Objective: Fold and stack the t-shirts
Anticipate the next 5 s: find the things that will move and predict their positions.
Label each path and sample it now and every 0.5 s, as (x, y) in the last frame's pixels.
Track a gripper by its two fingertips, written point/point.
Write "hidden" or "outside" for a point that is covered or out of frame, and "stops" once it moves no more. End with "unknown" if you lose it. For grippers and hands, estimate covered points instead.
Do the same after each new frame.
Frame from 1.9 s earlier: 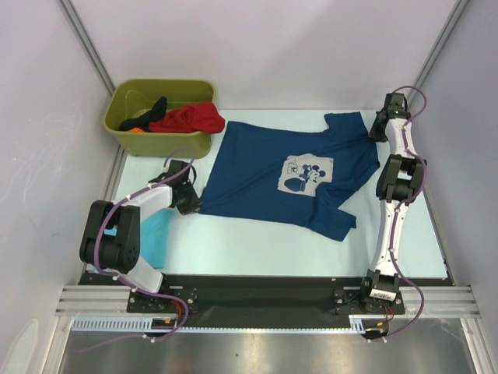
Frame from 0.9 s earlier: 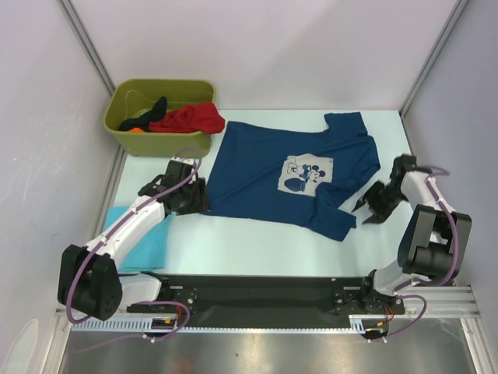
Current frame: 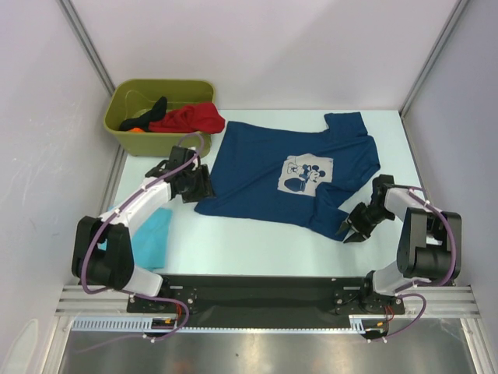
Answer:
robot's right gripper: (337, 234)/(344, 241) (340, 238)/(340, 238) (339, 254)/(339, 254) (322, 265)/(326, 267) (347, 230)/(357, 239) (360, 239)/(368, 245) (356, 242)/(364, 247) (371, 246)/(371, 246) (375, 254)/(375, 254) (376, 242)/(376, 242) (360, 236)/(367, 244)

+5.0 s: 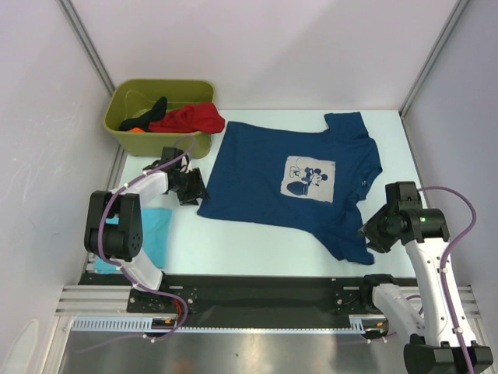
navy Mickey Mouse t-shirt: (299, 179) (299, 179) (299, 179) (299, 179) (302, 178) (312, 176) stops
robot's left gripper: (198, 203)/(209, 199) (198, 202)/(209, 197) (198, 203)/(209, 199) (198, 210)/(209, 206) (197, 210)/(208, 205) (198, 213)/(209, 207) (211, 215)/(223, 211) (216, 222)/(226, 215) (220, 221)/(224, 217) (220, 214)/(220, 214) (210, 206)/(210, 206)
robot's right gripper: (360, 236)/(367, 244) (362, 180)/(363, 181) (368, 151)/(373, 155) (378, 162)/(384, 167) (383, 161)/(383, 161) (388, 144)/(388, 144) (410, 147)/(423, 157) (384, 185)/(400, 198) (378, 205)/(394, 219) (376, 237)/(386, 247) (372, 243)/(382, 252)

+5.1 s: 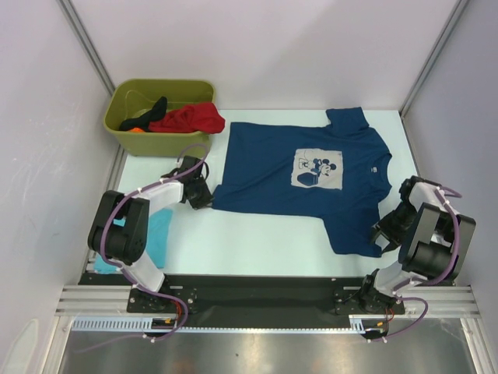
navy Mickey Mouse t-shirt: (311, 175) (311, 175) (311, 175) (311, 175) (307, 177) (303, 180) (302, 180) (301, 173) (301, 169) stops
robot's left gripper: (211, 205)/(211, 205) (211, 204)/(211, 204) (210, 205)/(210, 205) (209, 203)/(209, 203) (204, 206)/(204, 206) (197, 213)/(197, 213) (197, 206)/(197, 206) (206, 182)/(206, 182) (211, 174)/(211, 174) (212, 170)/(212, 170) (210, 169)/(210, 169)
robot's right gripper: (371, 244)/(381, 254) (371, 246)/(379, 255) (373, 249)/(375, 252) (381, 247)/(381, 247) (378, 236)/(378, 236) (375, 243)/(375, 243) (374, 226)/(374, 226) (373, 184)/(373, 184) (365, 161)/(365, 161) (364, 152)/(364, 152) (375, 158)/(375, 158)

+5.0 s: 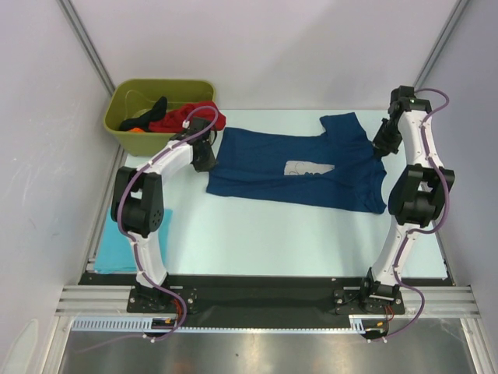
navy Mickey Mouse t-shirt: (303, 166) (303, 166) (303, 166) (303, 166) (303, 166) (303, 166) (303, 166) (303, 175) (301, 187) (300, 192) (300, 192)
robot's left gripper: (210, 169)/(210, 169) (204, 171)/(216, 167) (190, 190)/(212, 185) (202, 206)/(221, 199) (203, 198)/(218, 187) (208, 191)/(216, 185) (211, 190)/(211, 190) (209, 196)/(209, 196) (201, 221)/(203, 219) (190, 222)/(200, 217) (205, 219)/(212, 216)
robot's right gripper: (375, 158)/(375, 158) (374, 160)/(374, 160) (370, 164)/(377, 168) (368, 204)/(381, 213) (365, 207)/(378, 218) (368, 207)/(380, 215) (373, 206)/(380, 211) (381, 222)/(381, 222) (385, 236)/(387, 238) (380, 225)/(388, 233) (377, 233)/(378, 234)

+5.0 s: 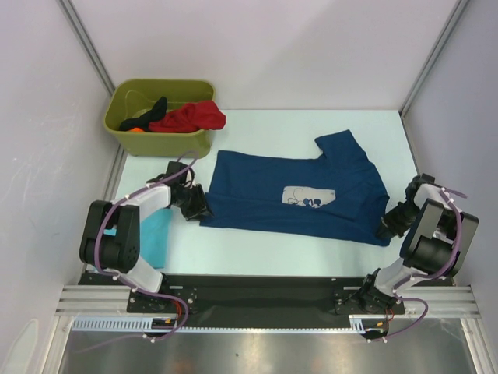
robot's left gripper: (205, 219)/(212, 216) (206, 208)/(220, 205) (218, 203)/(229, 200) stops
robot's right gripper: (378, 235)/(379, 237) (353, 191)/(367, 205) (351, 208)/(357, 216) (352, 216)/(356, 222) (351, 216)/(353, 218) (344, 200)/(344, 201) (326, 163)/(329, 170) (346, 183)/(356, 200) (345, 192)/(351, 205) (345, 201)/(345, 201) (337, 183)/(337, 183)

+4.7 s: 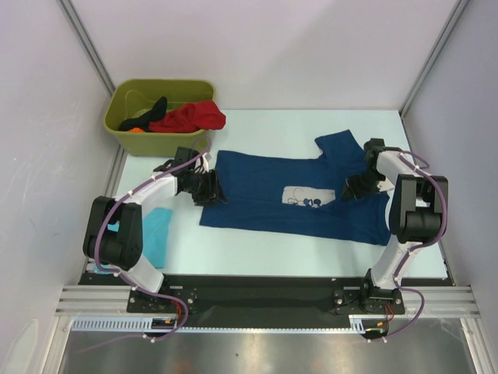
robot's left gripper: (216, 204)/(226, 201) (216, 205)/(226, 202) (215, 214)/(225, 211) (217, 210)/(226, 207) (218, 210)/(225, 206) (216, 210)/(223, 207) (202, 194)/(214, 192) (211, 175)/(222, 173) (211, 177)/(222, 176) (214, 177)/(225, 176) (215, 177)/(226, 176)
robot's right gripper: (342, 199)/(342, 199) (333, 178)/(333, 178) (318, 174)/(325, 180) (371, 191)/(372, 191) (373, 229)/(373, 229) (382, 236)/(382, 236) (388, 168)/(402, 183) (363, 127)/(376, 135) (359, 127)/(364, 131) (350, 138)/(358, 140) (351, 140)/(358, 141)

